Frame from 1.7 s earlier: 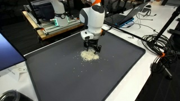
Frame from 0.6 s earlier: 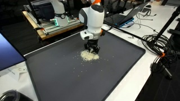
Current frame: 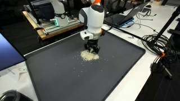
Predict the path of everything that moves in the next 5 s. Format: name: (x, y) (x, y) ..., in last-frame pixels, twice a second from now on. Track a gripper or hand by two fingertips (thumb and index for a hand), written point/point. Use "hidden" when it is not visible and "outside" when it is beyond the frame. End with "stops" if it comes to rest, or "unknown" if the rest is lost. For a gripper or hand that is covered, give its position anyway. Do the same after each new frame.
gripper: (91, 54)/(91, 54) (89, 53)/(93, 54) (86, 49)/(95, 51) (85, 41)/(96, 45) (89, 35)/(100, 39) (94, 34)/(105, 38) (96, 39)/(105, 42) (94, 48)/(104, 48) (90, 53)/(101, 51) (85, 57)/(97, 54) (82, 60)/(94, 57)

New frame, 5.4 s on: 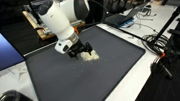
gripper: (79, 59)/(90, 55) (75, 50)/(85, 46) (72, 41)/(82, 37) (77, 35)/(87, 32) (77, 31)/(88, 30) (87, 18)/(98, 18) (94, 21)/(104, 22) (94, 34)/(104, 34) (93, 44)/(102, 41) (88, 48)/(96, 45) (86, 51)/(94, 48)

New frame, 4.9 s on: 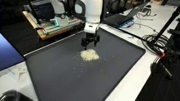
gripper: (86, 50)/(94, 47) (85, 53)/(94, 50) (85, 57)/(93, 53) (88, 59)/(94, 55) (91, 57)/(93, 57) (91, 57)/(92, 57) (91, 57)/(92, 57) (92, 57)/(92, 57) (90, 57)/(93, 56) (87, 53)/(95, 50) (91, 43)/(101, 44)

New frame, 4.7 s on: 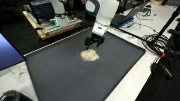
human hand: outside outside outside outside outside outside outside outside (85, 1)/(86, 3) (89, 2)/(90, 5) (96, 4)/(97, 8)
gripper: (87, 49)/(96, 48) (93, 42)/(103, 44) (95, 40)/(105, 44) (96, 38)/(106, 43) (94, 35)/(105, 37) (87, 33)/(98, 33) (83, 33)/(93, 31) (77, 35)/(87, 31) (72, 39)/(82, 35) (69, 46)/(80, 41) (67, 51)/(79, 45)

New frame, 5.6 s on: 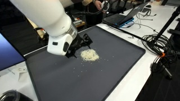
human hand: (103, 6)/(105, 12) (108, 8)/(109, 11) outside outside outside outside outside outside outside outside outside
gripper: (76, 56)/(88, 49) (82, 59)/(94, 52) (87, 56)/(97, 49) (94, 51)/(103, 46) (97, 48)/(107, 45) (99, 45)/(109, 45) (102, 44)/(112, 46) (101, 42)/(111, 44) (97, 38)/(107, 40) (93, 37)/(103, 38) (85, 38)/(94, 37)

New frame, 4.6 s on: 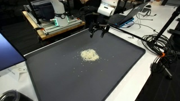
gripper: (91, 37)/(101, 37) (84, 39)/(93, 37) (82, 42)/(90, 38) (86, 46)/(93, 41) (90, 52)/(94, 46) (91, 56)/(94, 49) (90, 57)/(92, 50) (89, 57)/(91, 52) (91, 55)/(91, 54) stops

